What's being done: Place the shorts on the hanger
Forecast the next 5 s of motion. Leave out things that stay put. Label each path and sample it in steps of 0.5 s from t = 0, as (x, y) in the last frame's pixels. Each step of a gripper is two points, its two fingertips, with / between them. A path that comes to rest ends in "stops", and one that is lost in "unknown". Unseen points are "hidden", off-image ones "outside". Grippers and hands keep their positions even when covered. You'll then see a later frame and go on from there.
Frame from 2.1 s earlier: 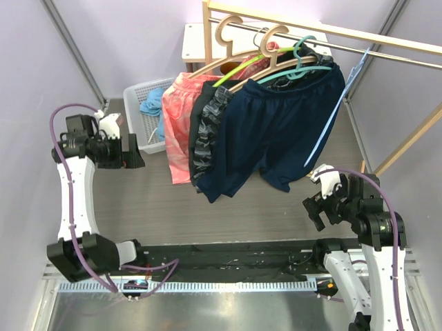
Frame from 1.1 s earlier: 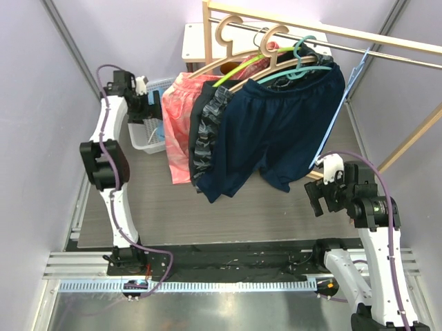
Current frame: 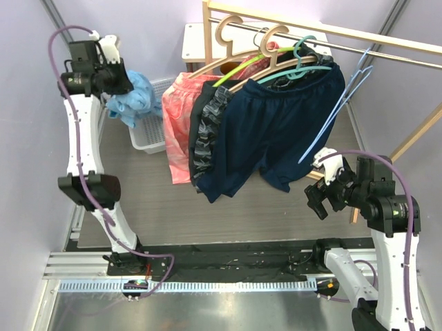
light blue shorts: (135, 100) (145, 125) (159, 146) (167, 152) (174, 171) (181, 190) (197, 203) (202, 206) (203, 206) (200, 203) (190, 192)
robot's left gripper: (131, 87)/(133, 87) (139, 120)/(142, 121) (162, 136)/(164, 138) (144, 120)/(146, 122) (152, 133)/(155, 134) (191, 176)/(203, 185) (174, 172)/(188, 188) (175, 198)/(178, 220) (187, 204)/(177, 223) (191, 197)/(186, 205) (178, 153)/(178, 154)
robot's right gripper: (309, 203)/(330, 183) (306, 194)/(325, 171) (300, 184)/(317, 160) (299, 182)/(317, 158) (296, 186)/(312, 163) (297, 206)/(312, 185) (302, 211)/(313, 189) (288, 223)/(292, 199) (263, 219)/(269, 199) (256, 225)/(260, 206) (238, 212)/(246, 194)

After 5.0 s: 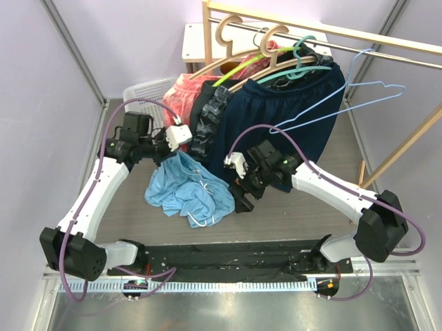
light blue shorts: (189, 191) (189, 192) (192, 179) (195, 163) (200, 161) (209, 208) (209, 212) stops
robot's left gripper: (177, 153)/(177, 154) (170, 161)/(171, 161) (167, 160)/(167, 160) (154, 133)/(155, 134) (155, 111)/(155, 111) (162, 189)/(163, 190) (162, 205)/(166, 220) (156, 162)/(168, 186) (152, 150)/(169, 173) (153, 150)/(170, 173) (153, 155)/(170, 178)
robot's right gripper: (236, 211)/(245, 193) (228, 205)/(238, 189) (232, 191)/(232, 191) (229, 154)/(229, 154) (266, 124)/(266, 123) (245, 191)/(245, 190) (232, 222)/(235, 202) (238, 179)/(245, 152) (306, 140)/(333, 125) (337, 115)/(360, 123) (326, 102)/(331, 104)

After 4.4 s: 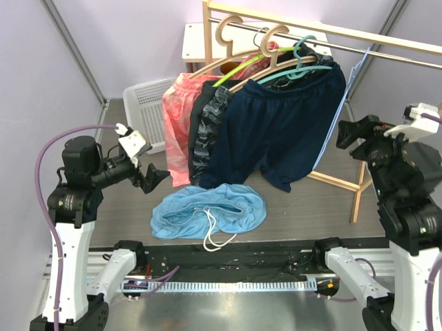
light blue wire hanger: (343, 106) (343, 105) (343, 104) (339, 123) (333, 156) (320, 182) (297, 194) (271, 204) (246, 208) (232, 204) (219, 199)
robot's left gripper: (153, 148)/(170, 171) (154, 155)/(171, 179) (154, 153)/(171, 177) (155, 151)/(172, 175) (149, 157)/(170, 177) (150, 172)/(170, 192) (152, 186)/(170, 208) (159, 185)/(174, 207) (173, 189)/(181, 213) (184, 203)/(186, 224) (187, 214)/(187, 215)
robot's right gripper: (341, 120)/(366, 127) (324, 103)/(334, 107) (330, 100)/(331, 100) (338, 98)/(339, 98) (346, 146)/(347, 146) (306, 198)/(307, 198) (283, 215)/(283, 215) (268, 207)/(268, 207) (244, 212)/(244, 211) (231, 219)/(230, 219) (224, 210)/(228, 185)

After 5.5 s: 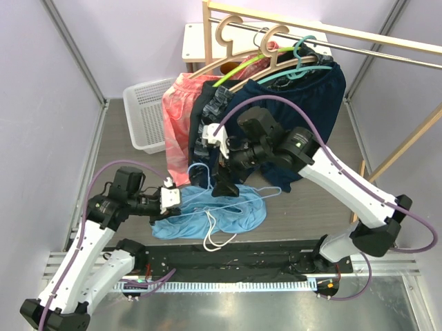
light blue wire hanger: (214, 199) (217, 203) (228, 200) (230, 199) (225, 197) (217, 196) (209, 198) (205, 199) (203, 197) (205, 187) (205, 186)
robot's left gripper: (181, 212)/(181, 213) (181, 212)/(181, 215) (170, 201)/(175, 227) (169, 208)/(169, 231) (169, 218)/(169, 219) (173, 210)/(173, 211) (174, 200)/(177, 217) (162, 202)/(166, 221) (171, 209)/(171, 211) (171, 206)/(172, 208) (171, 205)/(171, 207)
robot's right gripper: (212, 195)/(215, 168) (207, 193)/(207, 192) (223, 195)/(223, 194) (225, 196)/(225, 195) (219, 192)/(219, 191) (208, 191)/(208, 190) (198, 196)/(198, 196) (197, 196)/(197, 195) (195, 193)/(194, 189) (232, 191)/(240, 176) (237, 210)/(246, 200)

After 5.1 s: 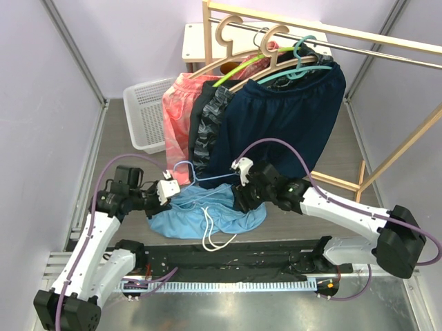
light blue shorts: (208, 212) (207, 212) (208, 211) (212, 204) (214, 204) (215, 203) (214, 205) (217, 203) (228, 200) (255, 199) (293, 203)
light blue wire hanger: (204, 186) (204, 184) (204, 180) (208, 175) (211, 185) (215, 184) (215, 185) (218, 185) (235, 183) (279, 185) (333, 194)
robot's left gripper: (171, 205)/(171, 206) (171, 205)/(172, 206) (171, 201)/(172, 203) (173, 197)/(174, 198) (171, 201)/(172, 202) (179, 197)/(179, 199) (176, 198)/(176, 200) (179, 192)/(179, 194) (184, 184)/(184, 191) (183, 161)/(189, 192) (189, 157)/(195, 188)
robot's right gripper: (235, 206)/(243, 198) (229, 214)/(236, 206) (246, 199)/(247, 199) (270, 176)/(271, 175) (276, 174)/(276, 173) (277, 172)/(278, 172) (266, 182)/(281, 163) (236, 192)/(239, 174) (228, 182)/(228, 181) (290, 185)/(290, 184) (333, 197)/(334, 196)

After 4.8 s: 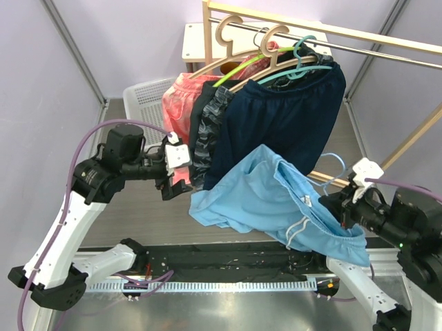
light blue shorts: (280, 205) (324, 198) (347, 164) (346, 147) (340, 132) (335, 133) (333, 136) (328, 138) (312, 138) stops
light blue wire hanger: (318, 197) (368, 190) (383, 130) (377, 108) (366, 94) (361, 91) (358, 95) (348, 92) (324, 81) (320, 83) (324, 87)
robot's left gripper: (187, 157)/(193, 188) (192, 160)/(197, 190) (192, 168)/(196, 198) (193, 171)/(198, 199) (194, 168)/(199, 197) (195, 173)/(198, 202) (195, 172)/(198, 201) (194, 172)/(198, 201) (195, 174)/(201, 200) (188, 173)/(199, 197) (161, 141)/(183, 155)
robot's right gripper: (321, 196)/(321, 195) (365, 187)/(365, 188) (380, 131)/(380, 132) (373, 110)/(374, 111) (360, 94)/(361, 95) (356, 97)/(357, 97) (356, 97)/(356, 98) (340, 93)/(341, 93) (313, 83)/(314, 83) (309, 85)/(332, 91) (322, 120)/(352, 121)

